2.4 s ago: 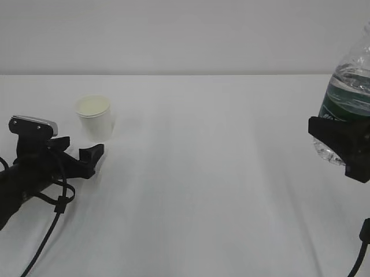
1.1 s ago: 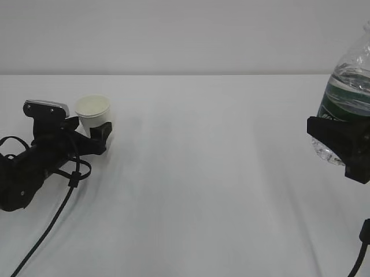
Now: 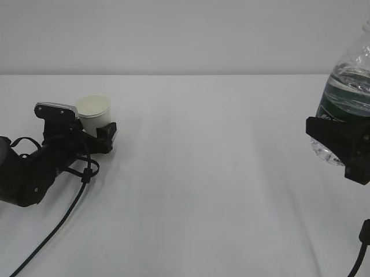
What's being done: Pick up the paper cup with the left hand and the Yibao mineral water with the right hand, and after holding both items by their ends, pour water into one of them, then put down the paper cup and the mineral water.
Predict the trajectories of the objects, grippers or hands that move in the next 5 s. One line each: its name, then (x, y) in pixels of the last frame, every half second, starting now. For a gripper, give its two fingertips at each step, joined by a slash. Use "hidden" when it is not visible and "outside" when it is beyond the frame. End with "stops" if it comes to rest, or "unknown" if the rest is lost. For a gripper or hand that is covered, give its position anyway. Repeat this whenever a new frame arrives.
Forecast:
white paper cup: (95, 118) (95, 118) (95, 118) (95, 117) (94, 111) (93, 102) (90, 89) (94, 82) (109, 79) (120, 92) (123, 96)
robot's left gripper: (88, 123)/(113, 127) (89, 123)/(113, 127) (91, 122)/(114, 126) (92, 122)/(113, 126) (93, 122)/(112, 125) (94, 106)/(112, 110) (90, 98)/(110, 104) (99, 89)/(118, 96) (118, 86)/(134, 96) (135, 99)/(146, 111) (140, 103)/(149, 117)
robot's right gripper: (309, 125)/(330, 111) (308, 125)/(328, 111) (308, 125)/(328, 111) (307, 125)/(328, 110) (307, 125)/(328, 110) (307, 125)/(327, 110) (307, 125)/(326, 110) (306, 124)/(326, 110) (305, 124)/(325, 110) (303, 122)/(323, 108) (303, 122)/(322, 107)

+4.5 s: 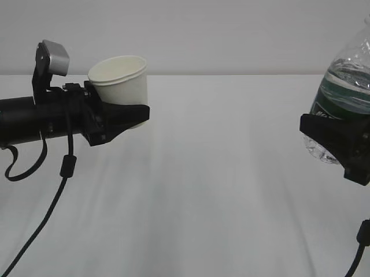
white paper cup: (120, 92) (123, 96) (125, 103) (125, 102) (127, 104) (140, 106) (169, 108) (172, 110) (184, 116) (186, 117) (186, 119)
clear water bottle with green label: (343, 98) (343, 97) (342, 95) (339, 97) (336, 86) (328, 83) (323, 80) (319, 71) (281, 73) (265, 73) (262, 74)
robot's left gripper: (134, 98)/(146, 111) (140, 103)/(149, 117) (143, 110)/(151, 125) (143, 109)/(151, 124) (144, 111)/(152, 126) (156, 119)/(163, 137) (182, 116)/(191, 135) (184, 117)/(194, 137) (196, 123)/(205, 145) (198, 125)/(207, 146) (198, 125)/(207, 147)
robot's right gripper: (303, 122)/(323, 108) (303, 122)/(322, 107) (299, 118)/(318, 104) (297, 123)/(315, 108) (295, 115)/(313, 100) (284, 115)/(300, 101) (282, 115)/(297, 100) (280, 108)/(295, 90) (253, 113)/(266, 95) (242, 108)/(254, 89) (247, 115)/(257, 94)

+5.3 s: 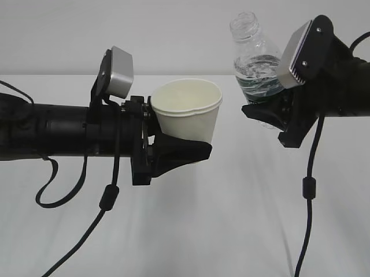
white paper cup: (186, 120) (187, 121) (187, 122) (187, 122) (187, 122) (192, 126) (199, 131) (206, 137) (209, 139) (209, 137) (208, 134)
clear water bottle with green label: (261, 73) (260, 69) (261, 73) (261, 68) (262, 69) (262, 73) (263, 77) (264, 80) (263, 73) stops
robot's left gripper: (199, 127)/(207, 149) (199, 128)/(208, 151) (199, 128)/(208, 151) (199, 129)/(208, 152) (201, 128)/(209, 151) (211, 139)/(218, 165) (214, 141)/(222, 166) (219, 144)/(226, 171) (221, 146)/(229, 173) (219, 140)/(229, 166) (219, 140)/(229, 165)
robot's right gripper: (247, 111)/(257, 88) (248, 106)/(257, 83) (249, 109)/(257, 85) (250, 102)/(256, 76) (251, 103)/(256, 77) (251, 103)/(256, 76) (250, 105)/(253, 77) (251, 105)/(251, 77) (250, 95)/(251, 66) (251, 90)/(249, 61) (251, 90)/(249, 61)

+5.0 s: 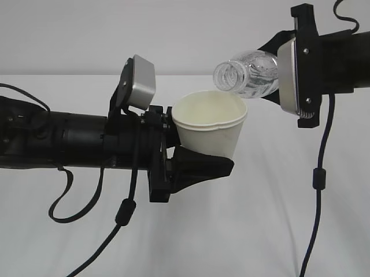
clear water bottle with green label: (264, 71) (264, 70) (264, 67) (264, 65) (264, 66) (264, 66) (265, 67) (264, 63) (264, 60) stops
robot's right gripper: (251, 90)/(249, 61) (251, 85)/(248, 56) (252, 85)/(249, 56) (253, 79)/(249, 50) (253, 79)/(249, 50) (254, 79)/(250, 50) (256, 78)/(251, 50) (256, 77)/(251, 48) (256, 68)/(251, 39) stops

